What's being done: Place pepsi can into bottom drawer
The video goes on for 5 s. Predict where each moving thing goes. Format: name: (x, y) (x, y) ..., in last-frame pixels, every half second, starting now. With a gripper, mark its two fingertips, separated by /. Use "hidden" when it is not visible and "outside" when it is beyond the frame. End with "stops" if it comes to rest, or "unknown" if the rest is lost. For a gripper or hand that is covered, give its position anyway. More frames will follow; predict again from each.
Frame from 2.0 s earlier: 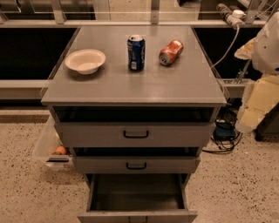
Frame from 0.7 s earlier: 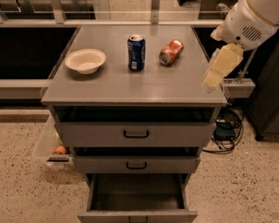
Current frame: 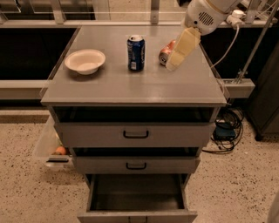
robot gripper: (170, 68)/(171, 58) (171, 70)/(172, 59) (176, 74)/(176, 64) (173, 73)/(173, 62) (170, 71)/(170, 61) (163, 70)/(162, 59) (146, 67)/(145, 57) (132, 68)/(132, 57) (125, 67)/(125, 56) (122, 65)/(123, 55) (123, 63)/(126, 54)

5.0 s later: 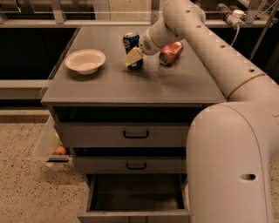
blue pepsi can: (133, 51) (136, 49) (139, 47) (161, 41) (184, 48) (187, 63) (195, 72) (203, 98) (211, 124) (207, 142) (203, 160)
robot gripper: (123, 63)/(126, 54) (127, 61)/(129, 53) (130, 60)/(132, 51) (149, 55)/(152, 47) (168, 61)/(172, 53) (172, 74)/(176, 66) (180, 83)/(184, 76) (187, 108)/(191, 101) (194, 133)/(197, 127) (191, 149)/(195, 145) (188, 164)/(192, 163)

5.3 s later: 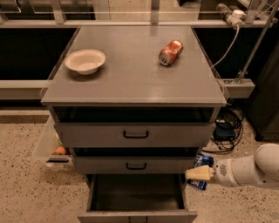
blue pepsi can: (201, 172) (198, 175) (199, 179) (186, 196) (180, 204) (175, 206) (171, 207) (169, 206) (164, 200) (163, 198) (162, 194)
robot gripper: (187, 175)/(190, 175) (185, 178)/(188, 179) (186, 181)/(189, 183) (174, 197)/(177, 202) (169, 204)/(172, 210) (164, 206)/(168, 212) (161, 207)/(164, 213) (159, 206)/(162, 212) (154, 201)/(157, 205) (153, 198)/(156, 202) (152, 194)/(155, 199)

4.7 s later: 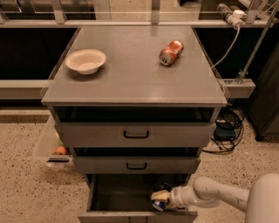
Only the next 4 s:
blue pepsi can: (162, 197) (162, 193) (162, 190) (163, 188) (163, 189) (162, 191) (162, 193) stops
robot gripper: (152, 197)/(155, 201) (152, 193)/(155, 198) (153, 189)/(156, 194) (153, 186)/(156, 192) (153, 187)/(156, 193) (153, 189)/(156, 195) (153, 190)/(156, 197) (153, 190)/(156, 199) (154, 190)/(157, 201)

